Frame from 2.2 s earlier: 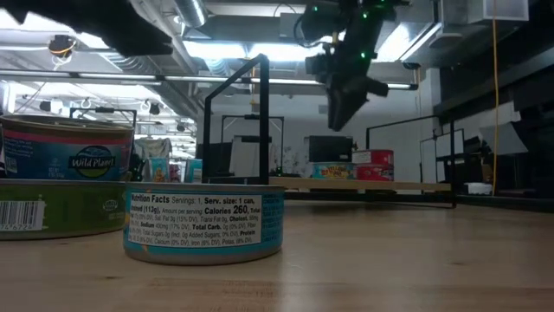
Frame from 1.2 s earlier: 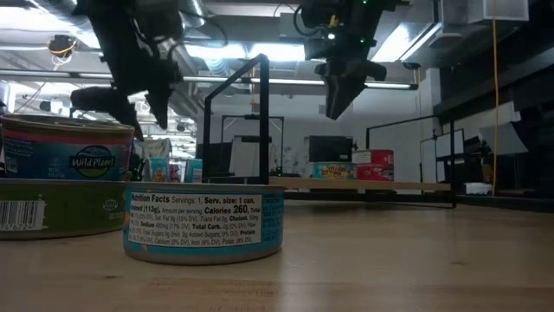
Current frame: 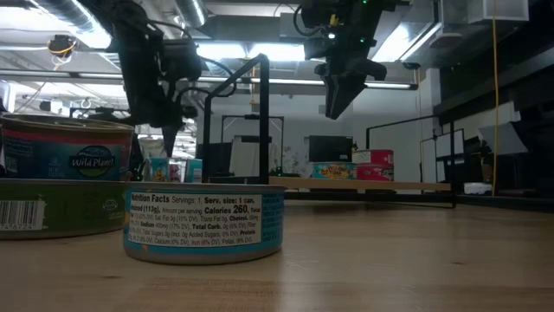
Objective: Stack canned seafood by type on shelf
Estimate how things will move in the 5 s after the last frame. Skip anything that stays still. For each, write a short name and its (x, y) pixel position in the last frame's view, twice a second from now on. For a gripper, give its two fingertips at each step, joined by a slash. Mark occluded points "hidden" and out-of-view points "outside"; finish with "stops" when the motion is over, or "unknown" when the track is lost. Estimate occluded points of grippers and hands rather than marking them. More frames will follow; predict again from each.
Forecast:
blue yellowfin tuna can: (158, 179) (157, 178) (156, 177) (154, 177) (156, 169) (162, 136) (188, 93) (219, 63) (250, 33) (273, 23) (282, 27)
robot's left gripper: (170, 157)/(145, 165) (174, 160)/(149, 168) (162, 172)/(136, 180) (156, 173)/(143, 178) (161, 166)/(151, 172) (173, 130)/(165, 138) (198, 84)/(193, 92) (240, 30)/(241, 38) outside (281, 8)/(281, 17) (288, 7)/(290, 16)
robot's right gripper: (333, 118)/(329, 117) (333, 118)/(329, 117) (333, 118)/(329, 117) (341, 120)/(336, 119) (353, 97)/(348, 97) (372, 54)/(368, 54) (402, 25)/(398, 27) (410, 27)/(404, 31) (373, 61)/(369, 64) (340, 49)/(336, 53) (332, 6)/(319, 8)

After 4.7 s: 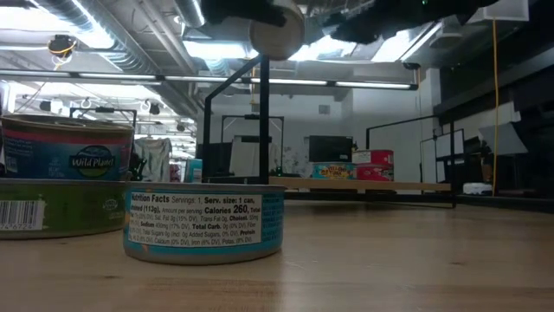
blue yellowfin tuna can: (277, 30) (285, 24) (289, 19) (291, 18) (292, 22) (294, 31) (297, 43) (300, 52) (318, 78) (331, 123) (335, 144)
robot's left gripper: (285, 14)/(285, 23) (291, 5)/(292, 13) outside/(296, 6) outside/(299, 2) outside/(299, 3) (297, 6)/(299, 12) (304, 26)/(305, 35) (307, 20)/(311, 30) (307, 11)/(310, 27) stops
robot's right gripper: (337, 26)/(330, 34) (319, 1)/(312, 1) (314, 11)/(307, 10) (313, 13)/(307, 12) (313, 20)/(310, 19) (314, 30)/(311, 27) (318, 43)/(314, 40) (320, 49)/(316, 46) (332, 76)/(329, 69) (349, 123)/(344, 115) (351, 147)/(346, 138)

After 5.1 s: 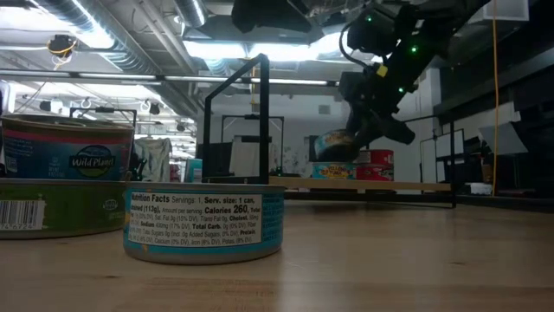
robot's left gripper: (307, 12)/(310, 28) (306, 13)/(310, 27) (306, 13)/(310, 27) (306, 13)/(311, 27) (305, 13)/(311, 26) (305, 13)/(312, 24) outside (247, 7)/outside (222, 39)/(239, 22) (190, 36)/(196, 2) (157, 31)/outside

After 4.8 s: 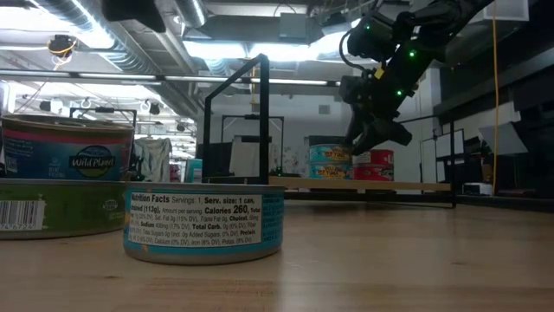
blue yellowfin tuna can: (204, 223) (204, 223) (204, 223) (204, 223) (204, 223) (205, 223) (207, 222) (209, 221) (222, 218) (232, 213) (245, 206)
robot's left gripper: (164, 31)/outside (178, 29)/outside (205, 40)/outside (207, 93)/(119, 68) (205, 129)/(120, 133) (210, 163)/(138, 198) (187, 172)/(126, 202) (177, 180)/(132, 202) (193, 184)/(170, 197) (208, 189)/(207, 190) (218, 185)/(217, 185)
robot's right gripper: (354, 153)/(348, 141) (342, 131)/(336, 118) (349, 100)/(341, 90) (411, 52)/(378, 60) outside/(402, 12) outside/(392, 12) (429, 89)/(372, 92) (400, 75)/(348, 73) (363, 97)/(329, 87) (354, 140)/(319, 126) (359, 164)/(323, 146)

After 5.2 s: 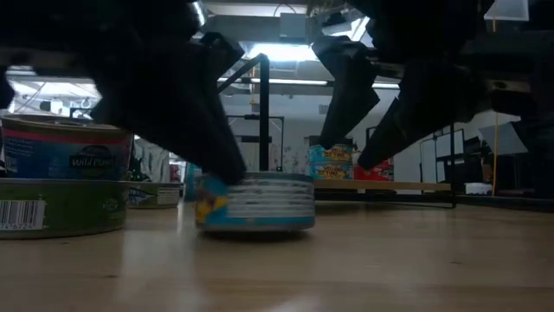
blue yellowfin tuna can: (255, 202) (284, 193) (284, 193) (285, 192) (294, 189) (301, 187) (314, 182) (328, 176) (357, 134) (396, 67) (377, 66)
robot's left gripper: (242, 172)/(242, 172) (281, 163)/(281, 163) (282, 163)/(282, 163) (283, 162)/(283, 162) (291, 157)/(291, 157) (304, 149)/(304, 149) (306, 144)/(306, 144) (331, 92)/(338, 83) (342, 27)/(350, 7) outside outside
robot's right gripper: (359, 165)/(323, 147) (364, 166)/(324, 146) (376, 165)/(332, 145) (376, 181)/(319, 148) (347, 204)/(301, 160) (344, 230)/(299, 180) (333, 207)/(312, 181) (352, 197)/(331, 172) (405, 159)/(379, 141) (428, 74)/(408, 62) (392, 75)/(386, 64)

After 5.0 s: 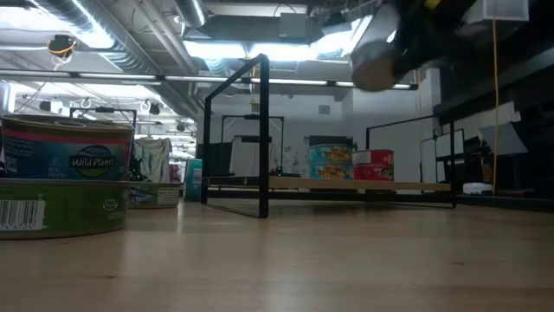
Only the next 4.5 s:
blue yellowfin tuna can: (377, 66) (355, 90) (332, 115) (331, 124) (329, 130) (330, 134) (331, 134) (332, 133) (332, 136) (334, 138)
robot's left gripper: outside (292, 1)/outside (291, 2)/outside (289, 5)/outside (289, 6)/outside (289, 6)/outside (289, 6)/outside (289, 6)/outside (289, 6)/outside outside
robot's right gripper: (392, 75)/(386, 64) (350, 109)/(346, 100) (342, 125)/(339, 117) (341, 126)/(337, 118) (340, 139)/(336, 131) (344, 143)/(337, 131) (348, 145)/(339, 132) (351, 141)/(342, 130) (358, 141)/(347, 131) (370, 128)/(358, 117)

